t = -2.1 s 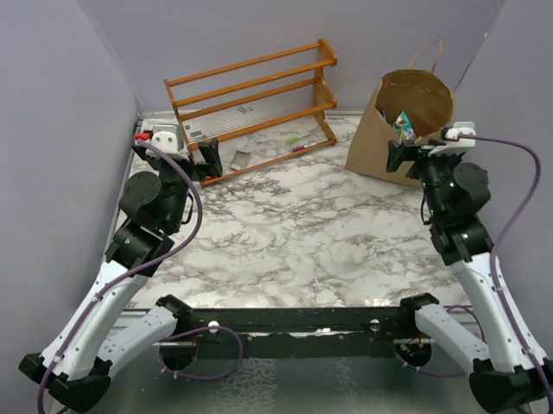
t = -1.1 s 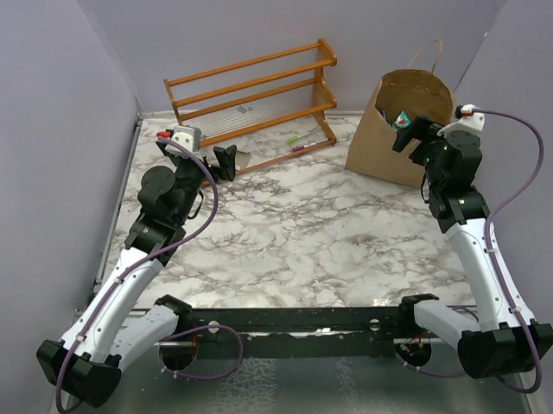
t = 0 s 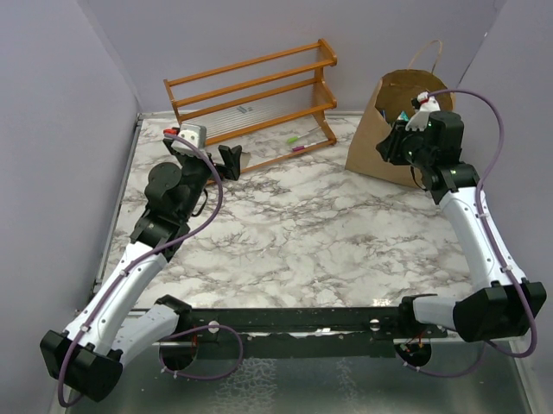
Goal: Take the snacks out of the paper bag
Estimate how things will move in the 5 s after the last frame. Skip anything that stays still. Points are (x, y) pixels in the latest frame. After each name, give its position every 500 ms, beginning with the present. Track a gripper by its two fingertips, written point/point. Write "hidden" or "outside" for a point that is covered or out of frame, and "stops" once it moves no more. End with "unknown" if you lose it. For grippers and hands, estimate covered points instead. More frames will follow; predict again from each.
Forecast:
brown paper bag: (402, 129) (393, 141) (375, 163) (368, 172) (363, 175) (363, 174) (363, 174) (363, 174) (363, 174) (355, 177) (369, 171)
teal snack pouch: (403, 127) (398, 131) hidden hidden hidden (369, 175) (369, 175) (369, 175) (369, 175) (362, 179) hidden
blue and orange Burts crisp packet: hidden hidden hidden hidden hidden (345, 164) (345, 164) (345, 164) (345, 164) (340, 170) (363, 157)
blue vinegar crisp packet: (382, 118) (374, 132) (356, 148) hidden hidden hidden (328, 162) (328, 162) (328, 162) (324, 170) hidden
robot's right gripper: (378, 145)/(381, 146) (368, 154)/(368, 154) (327, 168)/(327, 168) (293, 173)/(293, 173) (282, 167)/(291, 159) (337, 136)/(370, 126) (395, 106)/(433, 111) (395, 105)/(421, 111) (393, 117)/(399, 118) (394, 113)/(394, 113) (401, 97)/(401, 97)

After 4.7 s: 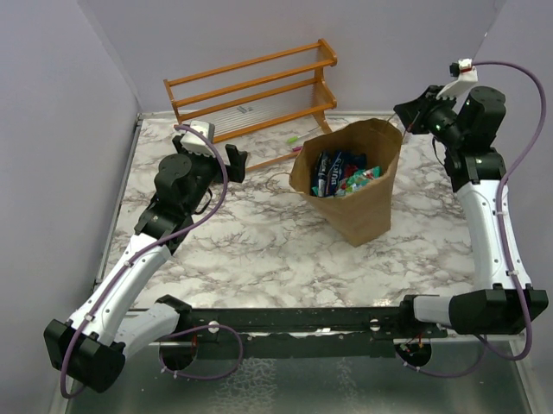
brown paper bag: (351, 179) (379, 166) (367, 189) (362, 200) (366, 204) (370, 207) (370, 205) (370, 205) (368, 204) stops
teal snack pouch: (359, 182) hidden (339, 204) (337, 210) (342, 217) (347, 221) (350, 220) (350, 217) (333, 212) (292, 197) (249, 190)
blue and orange Burts crisp packet: (338, 173) (378, 147) (353, 172) (342, 186) (347, 191) (352, 194) (353, 192) (354, 191) (355, 193) (353, 197) (351, 200)
robot's left gripper: (213, 146)/(247, 152) (213, 146)/(247, 152) (217, 146)/(250, 154) (253, 174)/(275, 187) (311, 221)/(329, 234) (322, 222)/(335, 230) (320, 226)/(335, 234) (331, 232)/(331, 232) (314, 212)/(315, 213) (267, 200)/(268, 200) (216, 191)/(217, 191)
robot's right gripper: (396, 106)/(396, 106) (396, 96)/(396, 96) (346, 139)/(346, 139) (340, 161)/(340, 161) (350, 158)/(350, 158) (356, 160)/(356, 160) (356, 161)/(356, 161) (357, 159)/(357, 159) (362, 158)/(362, 158) (368, 154)/(368, 154) (369, 154)/(369, 154)

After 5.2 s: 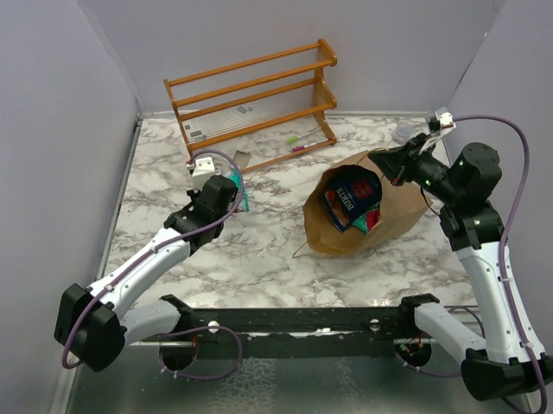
teal snack pouch: (233, 191) (223, 204) (217, 211) stops
blue and orange Burts crisp packet: (351, 200) (351, 200) (351, 200) (351, 200) (351, 200) (351, 200) (351, 200) (352, 198) (353, 198) (338, 194) (293, 190)
robot's left gripper: (211, 201)/(211, 201) (203, 222)/(207, 220) (206, 205)/(227, 195) (262, 200)/(281, 198) (321, 223)/(345, 228) (329, 226)/(352, 231) (321, 216)/(342, 218) (333, 204)/(344, 205) (340, 206)/(341, 206) (344, 200)/(344, 200) (301, 190)/(302, 190)

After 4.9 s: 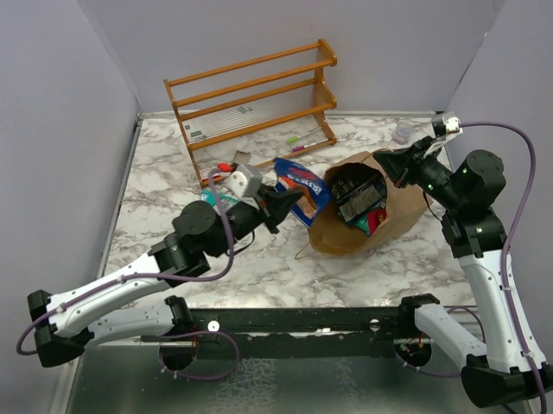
blue and orange Burts crisp packet: (302, 190) (249, 191) (237, 191) (244, 191) (240, 198) stops
robot's left gripper: (302, 190)/(302, 190) (250, 181)/(251, 181) (241, 173)/(241, 173) (238, 185)/(240, 185) (219, 193)/(241, 185) (259, 203)/(281, 202) (315, 223)/(334, 229) (334, 217)/(352, 220) (338, 218)/(357, 219) (339, 213)/(352, 212) (351, 206)/(353, 206)

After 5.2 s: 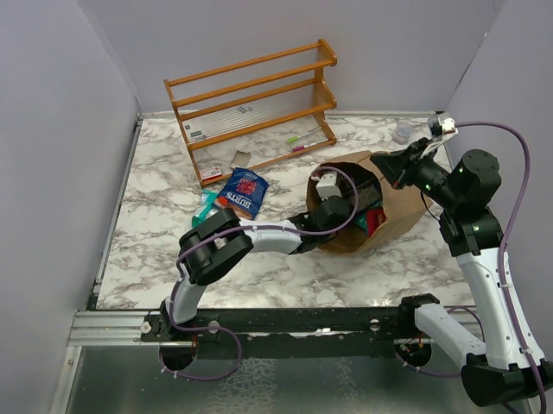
blue vinegar crisp packet: (357, 195) (344, 200) (310, 210) (251, 207) (217, 205) (229, 180) (260, 162) (271, 160) (270, 181) (269, 189) (269, 190)
robot's left gripper: (351, 207)/(351, 207) (349, 199)/(350, 199) (320, 195)/(321, 195) (246, 176)/(246, 176) (232, 186)/(233, 186) (244, 155)/(245, 155) (270, 134)/(271, 134) (284, 167)/(284, 167) (264, 196)/(264, 196) (258, 208)/(268, 207) (287, 212)/(302, 217)

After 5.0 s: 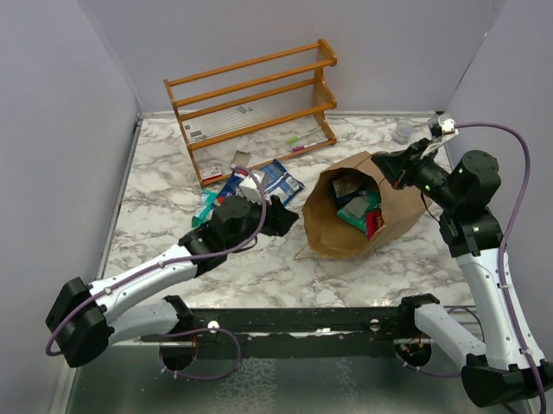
brown paper bag: (365, 206) (365, 206) (365, 206) (365, 204) (365, 197) (367, 206) (371, 213) (374, 217) (376, 221) (384, 229) (385, 232)
dark blue and white snack bag: (348, 189) (348, 189) (348, 189) hidden hidden hidden (346, 198) (344, 204) (284, 175) (264, 173) (262, 175)
green snack packet: (359, 211) (359, 211) (359, 211) (360, 211) (361, 205) (362, 210) (361, 217) (360, 224) (363, 223) (369, 230) (370, 232)
red snack packet: (374, 223) (374, 223) (374, 223) (374, 222) (372, 215) (375, 225) (379, 231) (384, 234) (389, 234) (395, 236) (397, 238)
gold snack packet: hidden hidden hidden hidden hidden hidden hidden (387, 208) (396, 208) (400, 213) (400, 216)
robot's left gripper: (283, 210)/(297, 214) (334, 215)/(348, 219) (341, 207)/(357, 212) (331, 196)/(359, 199) (341, 190)/(355, 191) (346, 196)/(346, 196) (349, 196)/(349, 196) (338, 216)/(338, 216) (283, 194)/(284, 194) (262, 183)/(262, 183) (269, 175)/(270, 175)
robot's right gripper: (373, 155)/(373, 155) (373, 156)/(373, 156) (373, 156)/(373, 156) (373, 156)/(373, 156) (373, 156)/(373, 156) (374, 161)/(374, 161) (382, 162)/(382, 162) (403, 160)/(403, 160) (413, 160)/(413, 160) (418, 164)/(418, 164) (417, 164)/(417, 164)

